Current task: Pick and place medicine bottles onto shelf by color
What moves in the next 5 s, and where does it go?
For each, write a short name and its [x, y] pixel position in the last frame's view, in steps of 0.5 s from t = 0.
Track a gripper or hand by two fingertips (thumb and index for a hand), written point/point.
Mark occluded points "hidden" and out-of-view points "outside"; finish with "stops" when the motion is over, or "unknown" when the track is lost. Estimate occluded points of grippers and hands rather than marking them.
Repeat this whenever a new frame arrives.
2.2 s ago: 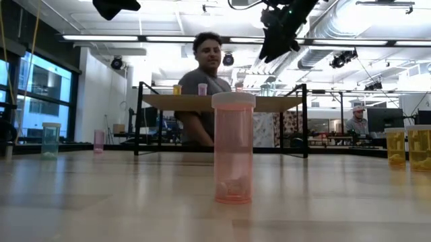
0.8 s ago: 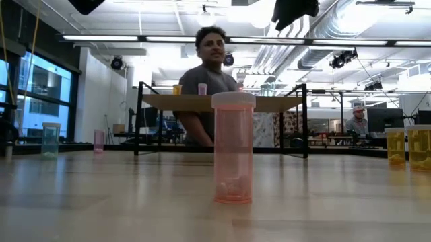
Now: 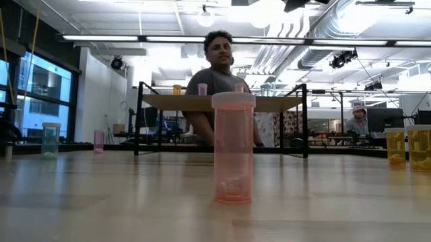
hand on the left: outside outside [234, 69]/[241, 77] [237, 75]/[243, 83] [236, 84]/[242, 90] outside [267, 80]/[275, 87] [271, 80]/[280, 89] [272, 74]/[279, 87] [265, 60]/[275, 74] [243, 71]/[250, 85]
robot's right gripper: [282, 2]/[285, 13] outside/[289, 7] outside/[289, 8] outside/[288, 8] stops

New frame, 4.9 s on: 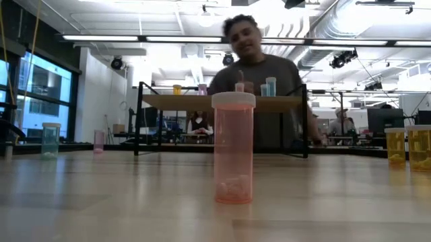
hand on the left: [240, 71]/[248, 85] [252, 73]/[258, 84] outside outside outside outside outside outside outside outside outside

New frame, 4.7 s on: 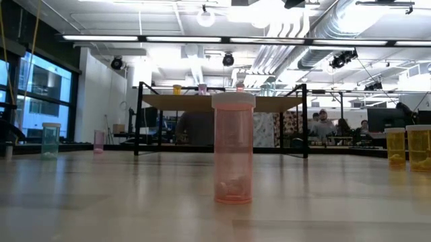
purple-pink pill bottle: hidden [41, 41] [134, 43] [166, 34] [181, 49] [196, 65] [200, 74] [201, 81] [201, 85] stops
robot's left gripper: outside [63, 35]/[51, 23] [138, 37]/[135, 33] [166, 20]/[167, 18] [192, 26]/[193, 23] [198, 55]/[199, 53] [197, 77]/[197, 76] stops
robot's right gripper: outside/[286, 9] outside/[285, 10] [273, 16]/[278, 24] [270, 30]/[276, 35] stops

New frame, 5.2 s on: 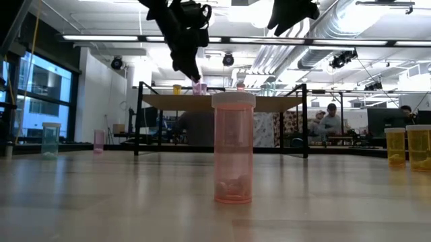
robot's left gripper: [196, 81]/[196, 78] [200, 83]/[201, 81] [202, 83]/[203, 80] [201, 84]/[203, 81] [199, 84]/[201, 82] [200, 83]/[201, 81] [198, 73]/[199, 72] [189, 44]/[189, 40] [177, 32]/[174, 24] [161, 26]/[155, 15] [141, 20]/[133, 6]
robot's right gripper: [270, 30]/[276, 36] [270, 30]/[276, 36] [270, 30]/[276, 36] [270, 30]/[276, 36] [270, 30]/[276, 36] [270, 30]/[276, 36] [270, 30]/[276, 36] [276, 31]/[281, 37] [299, 18]/[303, 27] outside/[342, 0] outside

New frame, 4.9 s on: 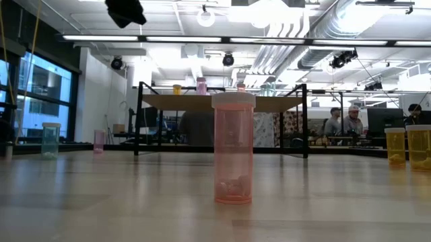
salmon-red pill bottle: [234, 148] [234, 148] [234, 148] [234, 148] [234, 148] [234, 148] [234, 148] [233, 148] [228, 138] [229, 96] [244, 47]
robot's left gripper: [143, 22]/[135, 9] [131, 8]/outside [127, 4]/outside [126, 3]/outside [126, 3]/outside [126, 3]/outside [126, 3]/outside [126, 3]/outside [126, 3]/outside [125, 0]/outside outside
robot's right gripper: outside outside outside outside/[315, 22] [276, 51]/[289, 79] [252, 85]/[274, 97] [213, 125]/[242, 127] [214, 131]/[231, 132] [215, 124]/[227, 125] [218, 75]/[228, 77] [235, 40]/[243, 40]

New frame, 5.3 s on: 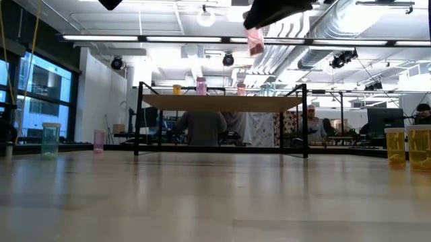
salmon-red pill bottle: [254, 34] [276, 21] [274, 18] [250, 16] [238, 25] [241, 47] [242, 68] [241, 78] [241, 82] [241, 85] [241, 87]
robot's right gripper: [247, 29]/[253, 29] [275, 17]/[280, 16] [277, 18]/[282, 17] [239, 7]/[244, 9] [235, 26]/[239, 28] [237, 45]/[242, 46] [238, 65]/[243, 66] [237, 76]/[241, 77] [237, 80]/[241, 81] [238, 82]/[242, 83] [238, 84]/[242, 85]

